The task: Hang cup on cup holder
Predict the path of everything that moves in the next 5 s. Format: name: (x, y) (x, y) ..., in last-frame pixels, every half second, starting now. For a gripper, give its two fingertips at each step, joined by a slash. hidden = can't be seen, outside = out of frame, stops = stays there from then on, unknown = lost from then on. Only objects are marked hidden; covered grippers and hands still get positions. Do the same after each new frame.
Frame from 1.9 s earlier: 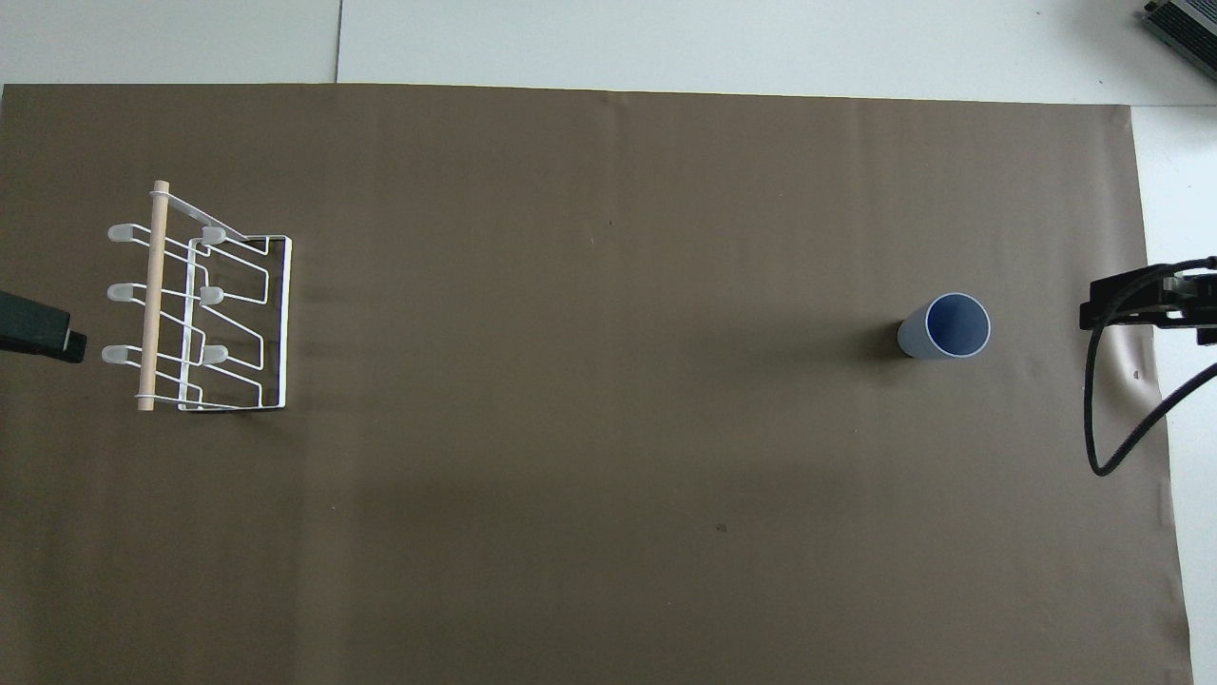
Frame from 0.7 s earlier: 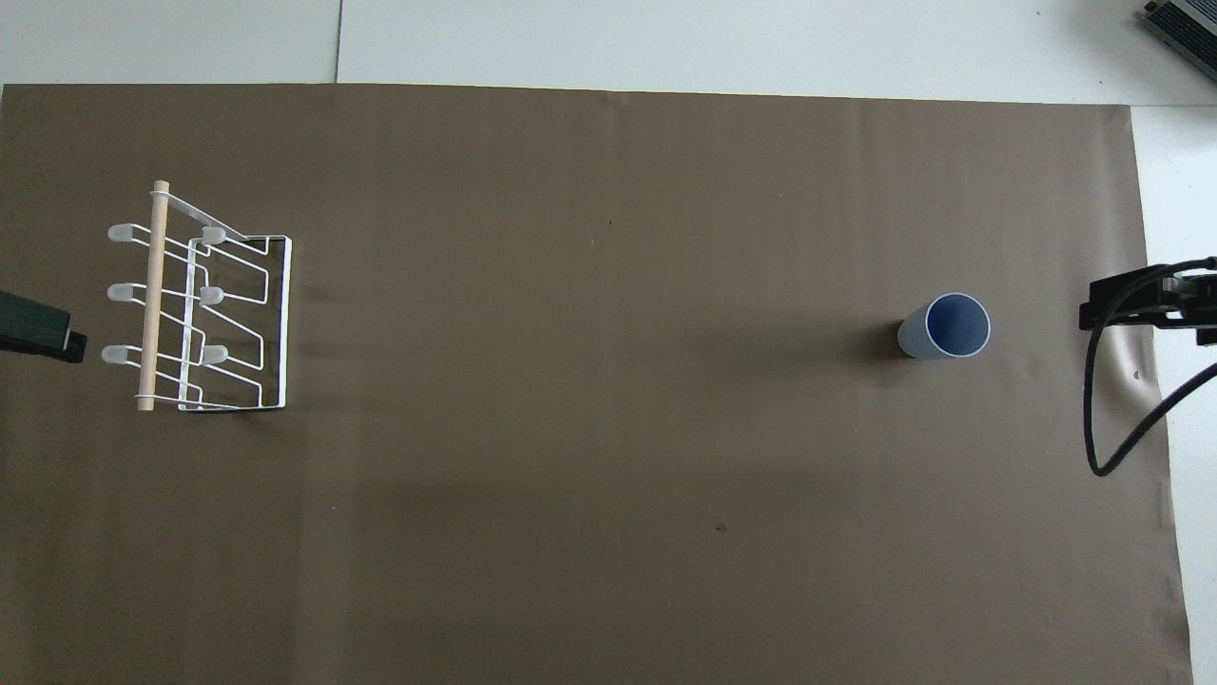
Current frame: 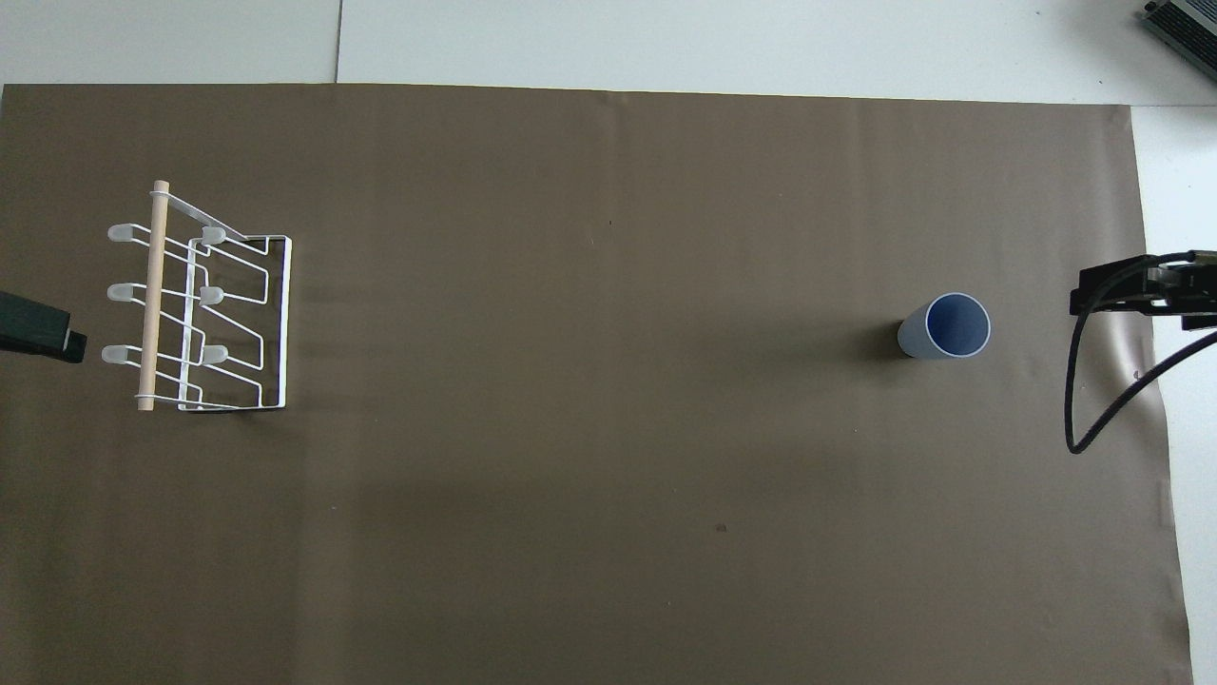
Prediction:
light blue cup: (945, 327) (945, 327) (945, 327) (945, 327) (944, 326) (942, 316) (942, 301) (927, 283) (857, 267) (796, 258) (722, 221)
robot's left gripper: (79, 344)/outside (79, 344)/outside (79, 344)/outside (79, 344)/outside (79, 344)/outside (79, 344)/outside (79, 344)/outside (79, 344)/outside (79, 344)/outside (79, 344)/outside (110, 334)/outside
robot's right gripper: (1182, 311)/(1080, 298) (1095, 298)/(1009, 293) (1042, 301)/(968, 301) (1024, 317)/(954, 320) (1007, 316)/(963, 319) (977, 313)/(973, 313) (987, 285)/(984, 285) (952, 273)/(949, 273) (891, 259)/(889, 259) (834, 259)/(833, 258) (751, 239)/(751, 236)

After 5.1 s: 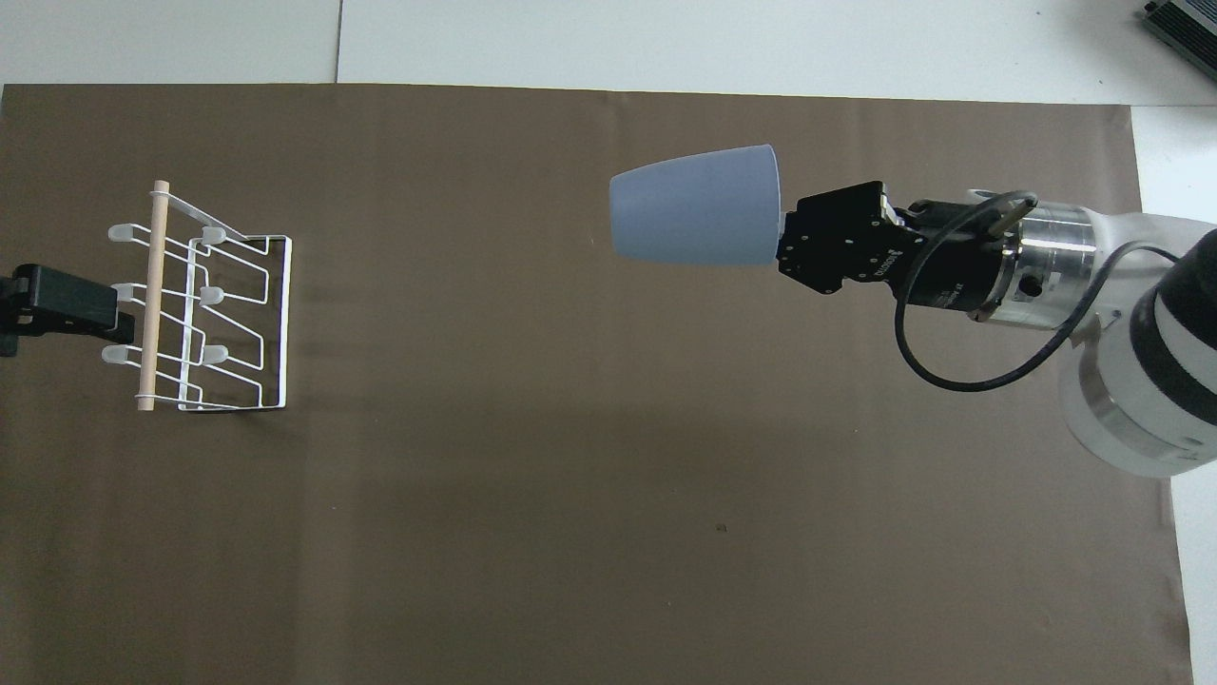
light blue cup: (698, 207) (654, 211) (601, 221) (582, 228) (576, 234) (577, 234) (577, 235) (575, 237) (574, 240) (580, 238) (590, 244)
robot's left gripper: (143, 317)/(37, 336) (241, 257)/(175, 337) (360, 189)/(329, 313) (401, 153)/(412, 281) (432, 153)/(460, 260) (496, 193)/(522, 297) (521, 191)/(550, 294) (541, 194)/(570, 296) (545, 197)/(570, 284) (545, 198)/(570, 285) (555, 209)/(577, 288)
robot's right gripper: (725, 229)/(725, 226) (683, 238)/(684, 235) (634, 248)/(634, 245) (623, 255)/(623, 252) (618, 258)/(618, 256) (618, 258)/(618, 256) (621, 259)/(621, 256) (618, 261)/(618, 258) (618, 263)/(618, 260) (619, 263)/(619, 259) (622, 276)/(624, 241)

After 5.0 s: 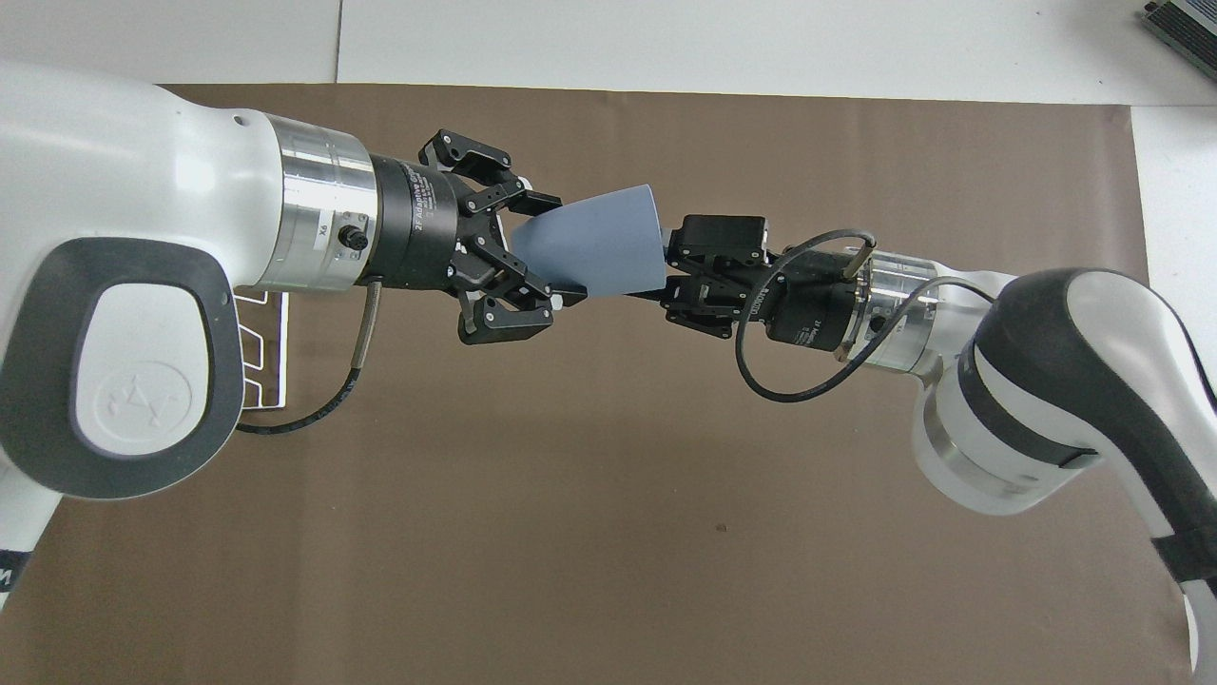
light blue cup: (590, 244) (590, 244) (590, 244) (558, 247) (493, 254) (379, 239) (270, 223) (214, 213) (214, 217) (222, 236) (223, 248)
robot's left gripper: (555, 209)/(577, 288) (555, 209)/(576, 288) (554, 209)/(576, 288) (530, 208)/(550, 287) (474, 212)/(479, 290) (360, 193)/(350, 265) (254, 171)/(226, 235) (207, 168)/(163, 219) (203, 170)/(152, 214) (224, 194)/(172, 231) (226, 209)/(174, 244)
robot's right gripper: (622, 276)/(624, 241) (624, 276)/(626, 239) (667, 292)/(660, 245) (748, 283)/(735, 240) (851, 290)/(804, 273) (941, 281)/(869, 293) (1055, 245)/(969, 260) (1172, 292)/(1072, 289) (1186, 315)/(1086, 308) stops

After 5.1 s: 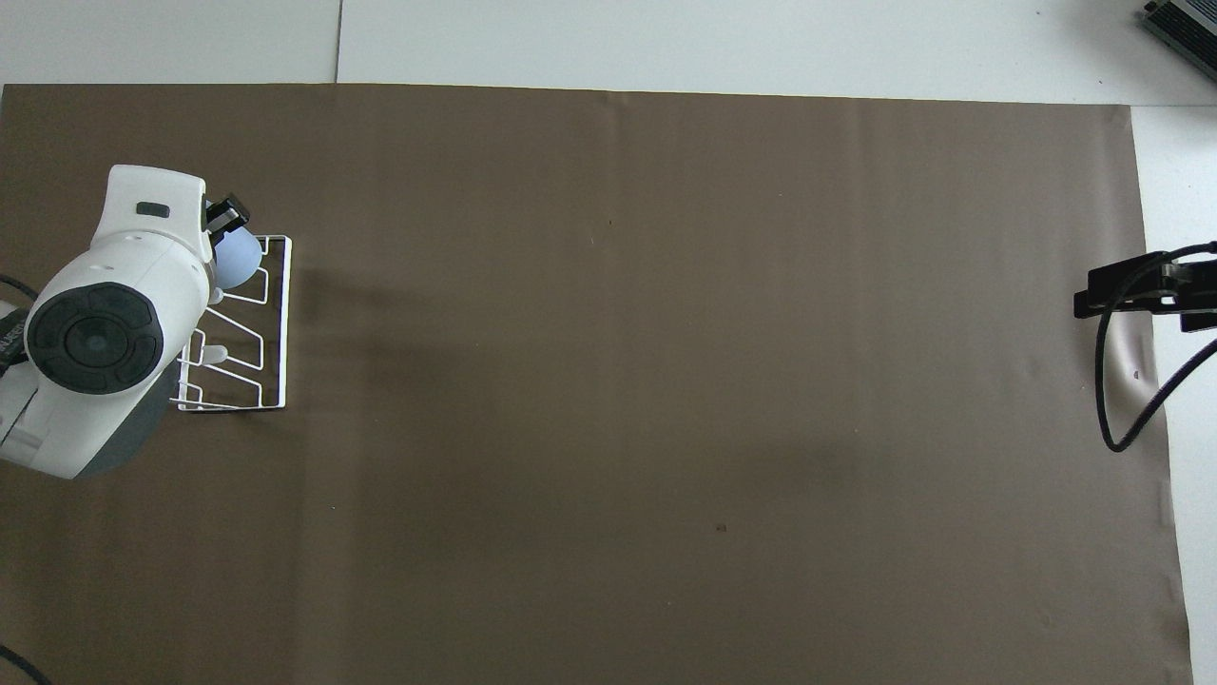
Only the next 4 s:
light blue cup: (222, 249) (224, 249) (247, 247) stops
robot's left gripper: (223, 208)/(171, 243) (225, 208)/(173, 242) (226, 206)/(170, 243) (211, 203)/(152, 241) (202, 203)/(138, 249) (183, 213)/(101, 248) (126, 249)/(28, 268) (111, 273)/outside (113, 294)/outside

